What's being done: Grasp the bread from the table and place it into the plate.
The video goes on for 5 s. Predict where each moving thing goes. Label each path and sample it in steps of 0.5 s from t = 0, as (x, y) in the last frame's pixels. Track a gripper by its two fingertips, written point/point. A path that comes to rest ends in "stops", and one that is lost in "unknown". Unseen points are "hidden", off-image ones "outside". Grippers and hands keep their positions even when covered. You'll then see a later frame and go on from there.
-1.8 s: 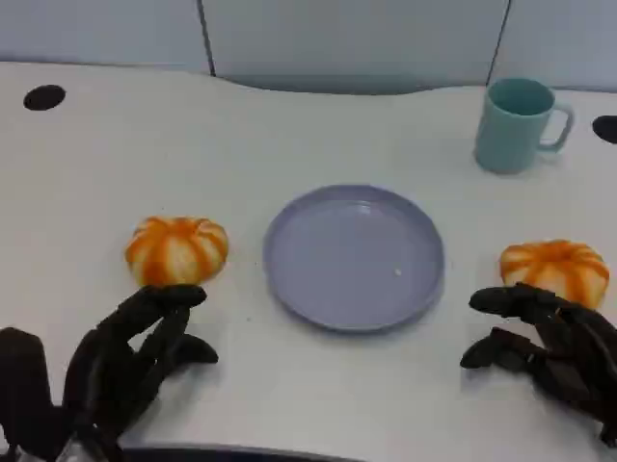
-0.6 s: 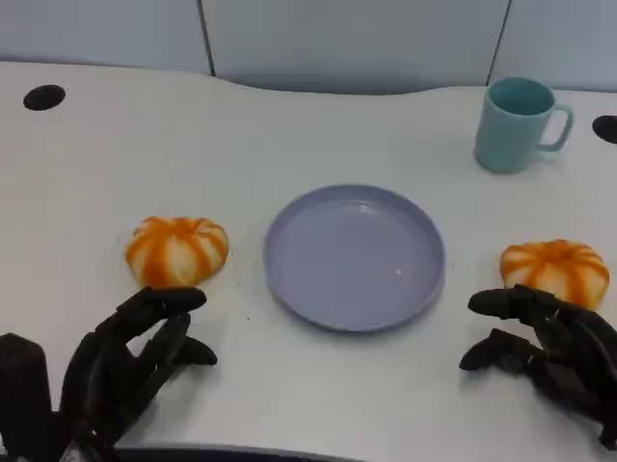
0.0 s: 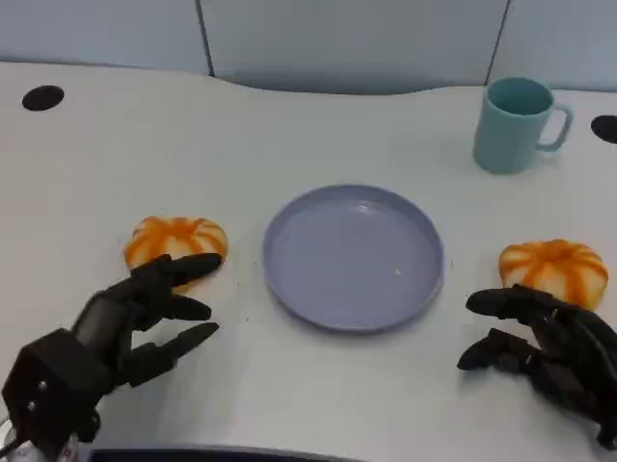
left gripper: (217, 326)/(221, 259) (219, 317)/(224, 222) (211, 305)/(214, 209) (203, 294)/(204, 196) (196, 288)/(196, 193) (192, 290)/(192, 205) (189, 291)/(193, 216) (187, 292)/(195, 225) (188, 293)/(199, 234) (185, 296)/(198, 237) (185, 283)/(201, 225)
right gripper: (459, 365)/(468, 303) (458, 364)/(467, 303) (456, 363)/(464, 303) (453, 363)/(462, 302) (452, 364)/(461, 303) (451, 367)/(460, 306) (452, 370)/(461, 309) (453, 372)/(462, 310) (453, 378)/(462, 316) stops

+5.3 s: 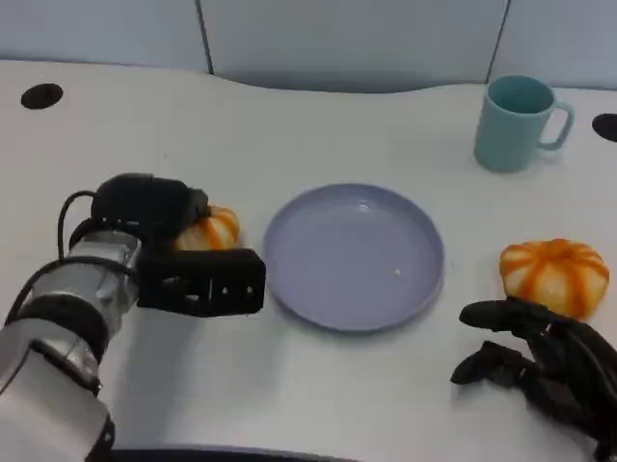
orange striped bread roll: (189, 237) (226, 217) (263, 198) (300, 178) (333, 201) (348, 220) (348, 244) (352, 250) stops
left gripper: (187, 269)/(204, 212) (219, 251)/(240, 195) (251, 232)/(275, 178) (282, 214)/(310, 161) (312, 236)/(343, 182) (327, 254)/(359, 201) (330, 276)/(357, 220) (331, 284)/(363, 206) (319, 277)/(355, 192) (303, 252)/(328, 176) (286, 222)/(296, 159)
right gripper: (452, 379)/(461, 317) (452, 375)/(461, 312) (451, 370)/(461, 308) (451, 366)/(462, 304) (447, 365)/(458, 305) stops

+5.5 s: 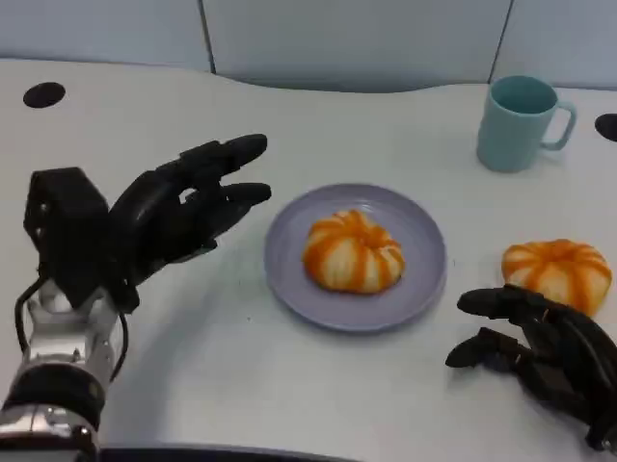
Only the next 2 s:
left gripper: (269, 193)/(265, 142) (248, 236)/(214, 178) (230, 297)/(198, 236) (215, 336)/(190, 278) (214, 354)/(193, 297)

